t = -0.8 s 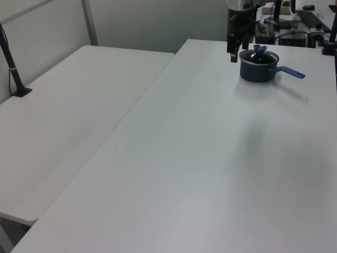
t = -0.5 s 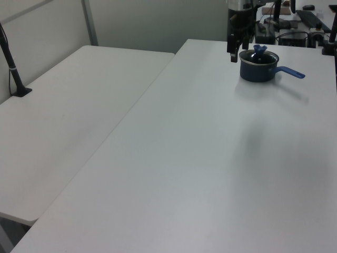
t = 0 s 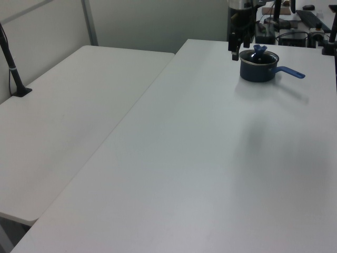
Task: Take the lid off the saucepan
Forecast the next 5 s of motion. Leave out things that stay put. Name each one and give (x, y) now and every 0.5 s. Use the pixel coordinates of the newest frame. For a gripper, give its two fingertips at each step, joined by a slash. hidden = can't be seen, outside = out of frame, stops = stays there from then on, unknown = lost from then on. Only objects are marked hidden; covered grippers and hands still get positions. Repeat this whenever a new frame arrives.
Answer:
glass lid with blue knob: (259, 56) (259, 56) (259, 56) (259, 56) (259, 56) (259, 56) (259, 55) (254, 50) (235, 65) (234, 98) (229, 114)
robot gripper: (235, 60)/(246, 47) (252, 42)/(258, 31) (262, 48)/(258, 42) (262, 50)/(258, 43) (262, 52)/(258, 43) (260, 53)/(258, 44) (259, 53)/(260, 50) (255, 46)/(256, 43) (234, 61)/(236, 57) (232, 95)/(233, 91) (227, 112)/(229, 107)

